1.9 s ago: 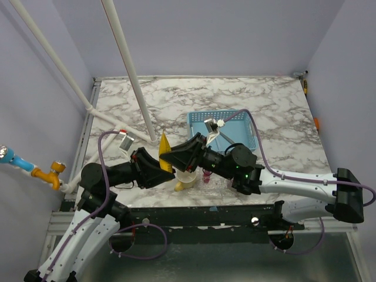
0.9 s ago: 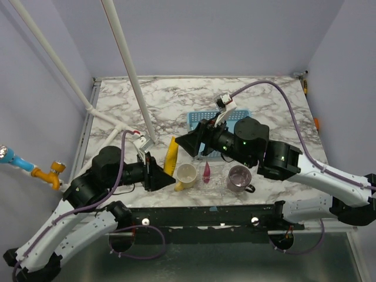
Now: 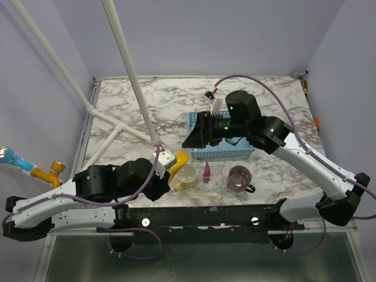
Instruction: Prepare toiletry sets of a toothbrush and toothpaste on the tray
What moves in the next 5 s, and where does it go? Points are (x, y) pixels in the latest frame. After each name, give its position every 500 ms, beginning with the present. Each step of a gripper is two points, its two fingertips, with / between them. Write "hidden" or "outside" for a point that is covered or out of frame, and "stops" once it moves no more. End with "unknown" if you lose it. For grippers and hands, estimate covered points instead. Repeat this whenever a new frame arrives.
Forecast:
yellow toothpaste tube: (177, 167) (178, 167) (177, 166) (178, 167) (179, 167) (181, 167) (185, 164) (195, 155) (223, 147) (227, 158) (222, 161)
robot's left gripper: (165, 184)/(169, 188) (165, 183)/(169, 188) (164, 182)/(168, 187) (165, 182)/(169, 187) (165, 182)/(169, 187) (165, 182)/(170, 187) (169, 176)/(179, 189) (164, 164)/(177, 176) (149, 153)/(165, 159) (142, 155)/(158, 158) (142, 155)/(158, 159)
robot's right gripper: (183, 146)/(191, 144) (182, 159)/(188, 157) (183, 166)/(188, 165) (180, 164)/(183, 164) (179, 164)/(181, 164) (181, 165)/(181, 165) (186, 162)/(186, 162) (203, 143)/(203, 143) (228, 140)/(228, 140) (229, 154)/(229, 154) (223, 154)/(223, 154)

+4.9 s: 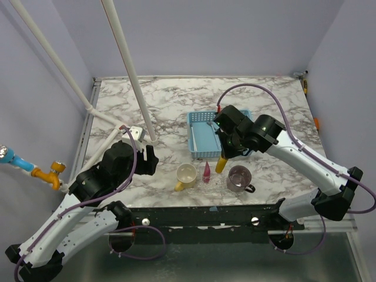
yellow toothpaste tube: (223, 160) (220, 163) (219, 165) (219, 169) (219, 173) stops
robot's right gripper: (224, 155)/(224, 155) (221, 158)/(221, 158) (219, 160)/(219, 160) (220, 165)/(220, 165) (220, 167)/(220, 167) (221, 169)/(221, 169) (221, 169)/(221, 169) (218, 169)/(222, 168) (214, 151)/(221, 149) (213, 130)/(219, 128) (213, 130)/(219, 129)

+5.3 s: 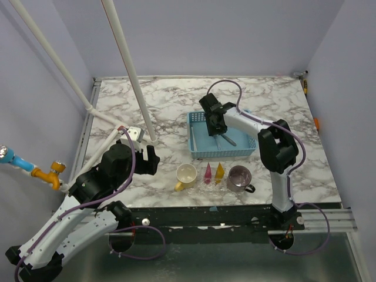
light blue toothbrush: (216, 136) (216, 136) (214, 136) (214, 135) (216, 129) (215, 125) (211, 144) (207, 177) (200, 190) (194, 194) (194, 196)
robot's left gripper: (140, 154)/(159, 158) (140, 154)/(159, 158) (140, 154)/(159, 158) (140, 153)/(159, 158) (139, 153)/(158, 158) (142, 154)/(161, 159) (159, 156)/(174, 165) (171, 165)/(180, 179) (178, 174)/(182, 189) (179, 178)/(182, 189) (179, 181)/(180, 185)
robot's right gripper: (213, 135)/(219, 134) (214, 135)/(219, 134) (213, 136)/(215, 135) (213, 135)/(213, 135) (216, 128)/(216, 128) (215, 117)/(215, 117) (206, 139)/(206, 139) (203, 175)/(203, 175) (195, 194)/(195, 194) (190, 194)/(190, 194) (188, 194)/(188, 194)

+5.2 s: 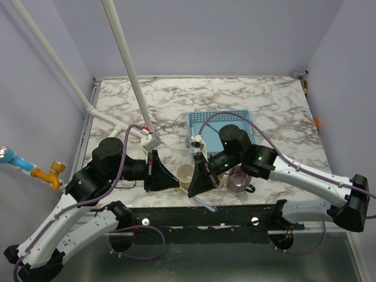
light blue toothbrush: (193, 196) (193, 196) (192, 195) (194, 189) (195, 180) (199, 175) (202, 175) hidden hidden hidden hidden
robot's left gripper: (180, 182)/(180, 184) (180, 183)/(180, 183) (182, 183)/(183, 184) (189, 177)/(189, 177) (193, 174)/(194, 174) (201, 171)/(201, 171) (203, 171)/(204, 171) (206, 170)/(206, 170) (205, 173)/(205, 173) (204, 175)/(204, 175) (202, 176)/(202, 176)
robot's right gripper: (188, 194)/(188, 194) (188, 195)/(187, 191) (194, 179)/(197, 170) (206, 153)/(216, 149) (212, 151)/(222, 148) (214, 151)/(225, 148) (217, 153)/(227, 150) (217, 153)/(228, 151) (217, 154)/(228, 152) stops

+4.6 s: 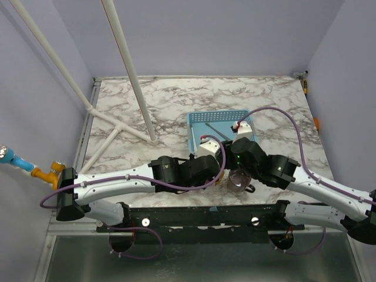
robot's left gripper: (204, 175)/(204, 176) (202, 175)/(202, 176) (201, 175)/(202, 175) (203, 176)/(203, 176) (203, 176)/(204, 176) (204, 179)/(205, 179) (204, 182)/(205, 183) (202, 183)/(206, 184) (201, 177)/(211, 182) (184, 160)/(196, 165) (172, 160)/(181, 164)
robot's right gripper: (217, 156)/(228, 154) (217, 157)/(227, 155) (216, 157)/(227, 155) (216, 158)/(227, 156) (217, 159)/(227, 157) (217, 160)/(228, 158) (217, 161)/(228, 159) (217, 161)/(228, 159) (217, 159)/(228, 157) (210, 151)/(221, 148) (206, 136)/(217, 134)

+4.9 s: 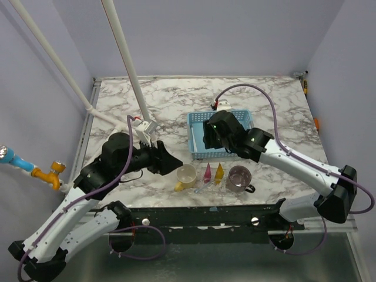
grey toothbrush: hidden (222, 135) (222, 135) (222, 135) (222, 135) (220, 135) (214, 135) (212, 135) (211, 131) (208, 143) (205, 154)
robot's left gripper: (174, 159)/(183, 163) (167, 159)/(174, 162) (167, 160)/(173, 162) (166, 162)/(172, 165) (166, 163)/(172, 166) (166, 163)/(172, 166) (166, 163)/(172, 166) (166, 163)/(172, 166) (166, 163)/(172, 166) (166, 164)/(173, 166) (170, 166)/(175, 170)
robot's right gripper: (205, 138)/(216, 136) (209, 134)/(220, 133) (207, 134)/(218, 133) (211, 130)/(222, 129) (213, 134)/(223, 132) (214, 134)/(218, 133) (213, 135)/(213, 135) (210, 134)/(210, 134) (209, 121)/(209, 121) (201, 128)/(201, 128) (201, 157)/(201, 157)

